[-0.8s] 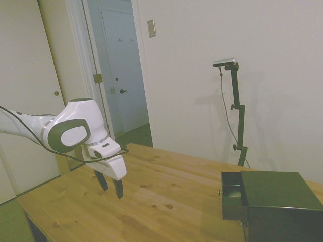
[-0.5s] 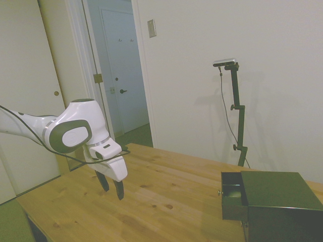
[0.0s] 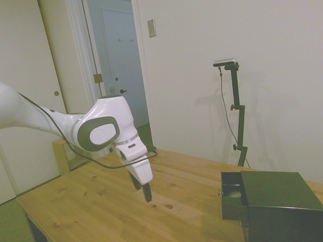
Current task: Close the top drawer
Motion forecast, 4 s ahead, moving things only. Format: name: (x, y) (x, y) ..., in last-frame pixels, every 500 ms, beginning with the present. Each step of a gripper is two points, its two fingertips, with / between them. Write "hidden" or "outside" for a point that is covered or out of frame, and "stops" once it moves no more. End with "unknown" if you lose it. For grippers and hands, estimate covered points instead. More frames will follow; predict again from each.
dark green metal drawer: (246, 196) (246, 196) (246, 196) (246, 196) (246, 196) (247, 196) (255, 196) (265, 197) (270, 197)
gripper: (149, 198)/(139, 187) (186, 198)/(178, 184) (205, 202)/(197, 185) (205, 204)/(199, 189) (208, 202)/(206, 194) (216, 203)/(215, 201) (225, 203)/(225, 203) (237, 202)/(237, 202) (245, 204)/(245, 204)

